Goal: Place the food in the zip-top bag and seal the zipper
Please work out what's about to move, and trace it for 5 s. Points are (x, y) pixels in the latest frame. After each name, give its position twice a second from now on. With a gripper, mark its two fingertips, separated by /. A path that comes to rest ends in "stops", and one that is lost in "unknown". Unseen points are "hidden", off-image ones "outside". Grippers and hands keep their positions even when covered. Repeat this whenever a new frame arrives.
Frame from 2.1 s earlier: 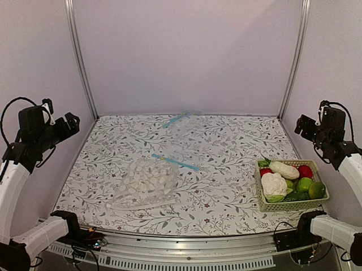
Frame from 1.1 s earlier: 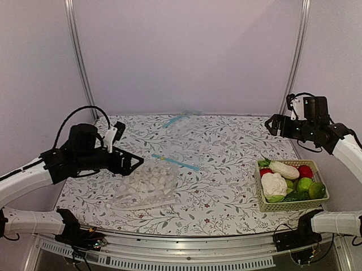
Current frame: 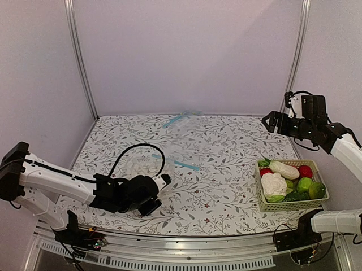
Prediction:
clear zip-top bag with white dots: (145, 182) (144, 180) (143, 178) (142, 177) (150, 177) (182, 169) (196, 172) (199, 170) (202, 161) (202, 154) (203, 156)
robot's left gripper: (150, 189)/(160, 201) (153, 190)/(157, 195) (148, 186)/(158, 196) (150, 190)/(152, 192) (168, 174)/(168, 174) (197, 170)/(197, 170) (202, 175)/(202, 175) (201, 171)/(201, 171) (190, 145)/(201, 152) (193, 138)/(201, 146) (200, 140)/(204, 144)
robot's right gripper: (263, 120)/(280, 125) (263, 120)/(280, 124) (264, 117)/(281, 122) (264, 117)/(282, 122) (261, 117)/(277, 123) (234, 130)/(245, 133) (212, 145)/(216, 144) (210, 152)/(210, 152) (212, 134)/(212, 134) (208, 133)/(208, 133) (206, 133)/(206, 133)

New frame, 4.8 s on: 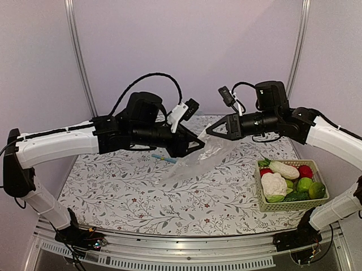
clear zip-top bag with white dots: (201, 155) (205, 157) (204, 153) (198, 149) (195, 154) (195, 153) (194, 152) (195, 157) (198, 158) (199, 158) (203, 152)
robot's left gripper: (198, 139)/(204, 145) (203, 142)/(203, 142) (199, 135)/(199, 135) (188, 129)/(188, 129) (185, 131)/(185, 131) (182, 129)/(182, 129) (172, 124)/(172, 124) (188, 135)/(188, 135) (196, 142)/(196, 142) (197, 144)/(197, 144) (181, 137)/(190, 146)
robot's right gripper: (207, 132)/(207, 132) (205, 133)/(209, 132) (231, 112)/(242, 115) (233, 130)/(241, 126) (235, 140)/(242, 134) (238, 137)/(238, 137) (237, 138)/(238, 137) (232, 128)/(240, 124) (206, 137)/(212, 133) (202, 134)/(203, 133) (209, 123)/(209, 123)

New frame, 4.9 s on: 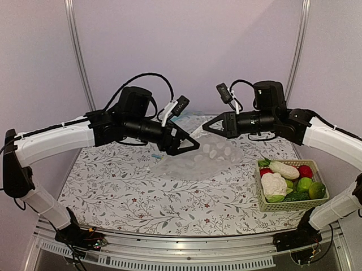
clear zip-top bag with white dots: (201, 156) (211, 140) (210, 137) (209, 134) (208, 131) (207, 129) (201, 141) (204, 155) (218, 168) (220, 171) (220, 172)
robot's left gripper: (189, 137)/(198, 146) (160, 143)/(170, 151) (153, 141)/(164, 148) (159, 136)/(166, 140) (162, 134)/(166, 136) (163, 132)/(165, 133) (163, 136)/(163, 136) (165, 143)/(165, 143) (186, 154)/(186, 154) (187, 156)/(187, 156) (189, 155)/(189, 155)
robot's right gripper: (204, 127)/(204, 127) (221, 109)/(221, 109) (226, 101)/(226, 101) (229, 96)/(229, 96) (231, 93)/(231, 93) (231, 93)/(231, 93) (231, 101)/(231, 101) (235, 107)/(243, 108) (204, 127)/(213, 124) (185, 140)/(193, 138) (182, 143)/(186, 142)

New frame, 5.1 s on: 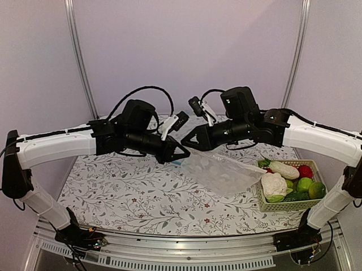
clear zip-top bag with white dots: (221, 172) (221, 171) (222, 169) (222, 166) (214, 173) (210, 175) (212, 170) (212, 166) (212, 165) (210, 165) (205, 164)
robot's left gripper: (189, 155)/(189, 155) (188, 153)/(188, 153) (188, 152)/(188, 152) (180, 147)/(189, 154) (177, 142)/(183, 150) (184, 143)/(188, 149) (188, 142)/(190, 145) (189, 143)/(189, 143) (188, 144)/(188, 144) (185, 141)/(185, 141) (177, 136)/(177, 136)
robot's right gripper: (181, 143)/(185, 142) (182, 142)/(183, 142) (185, 141)/(186, 141) (188, 140)/(189, 139) (189, 137)/(189, 137) (187, 138)/(188, 137) (187, 138)/(188, 137) (188, 136)/(188, 136) (188, 138)/(189, 138) stops

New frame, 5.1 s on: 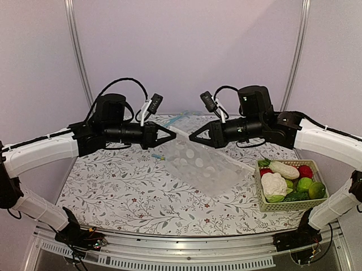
clear zip-top bag with white dots: (204, 163) (194, 162) (183, 160) (172, 158) (167, 157) (176, 161) (191, 168) stops
robot's left gripper: (174, 135)/(174, 135) (163, 132)/(163, 132) (149, 129)/(149, 129) (138, 127)/(138, 127) (133, 126)/(133, 126) (148, 136)/(148, 136) (161, 139)/(161, 139) (162, 139)/(162, 139) (162, 139)/(162, 139) (162, 139)/(162, 139) (163, 132)/(165, 135)
robot's right gripper: (191, 138)/(192, 138) (194, 140)/(195, 139) (198, 140)/(199, 140) (201, 142)/(202, 142) (203, 144)/(204, 143) (207, 146)/(214, 142) (207, 143)/(215, 137) (201, 150)/(207, 144) (199, 147)/(204, 143) (200, 145)/(203, 143) (198, 147)/(198, 147)

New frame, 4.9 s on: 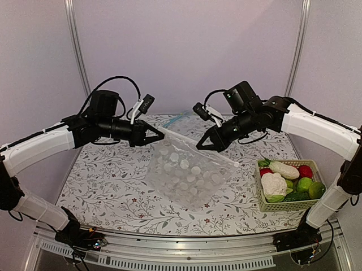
clear zip-top bag with white dots: (189, 170) (196, 156) (203, 144) (199, 146) (199, 147) (197, 146) (187, 143) (162, 130) (155, 142) (156, 148) (156, 148)
robot's left gripper: (163, 136)/(164, 137) (150, 109)/(162, 109) (183, 130)/(192, 124) (189, 135)/(197, 129) (193, 134)/(197, 130) (191, 134)/(191, 134) (165, 134)/(165, 134) (156, 120)/(156, 120) (153, 135)/(153, 135) (161, 138)/(161, 138) (163, 138)/(163, 138)
robot's right gripper: (198, 147)/(198, 147) (207, 132)/(207, 132) (201, 130)/(201, 130) (200, 130)/(200, 130) (200, 131)/(200, 131) (203, 130)/(203, 130) (213, 127)/(213, 127) (194, 133)/(216, 130) (241, 149)/(265, 146) (271, 174)/(295, 174) (268, 180)/(283, 183)

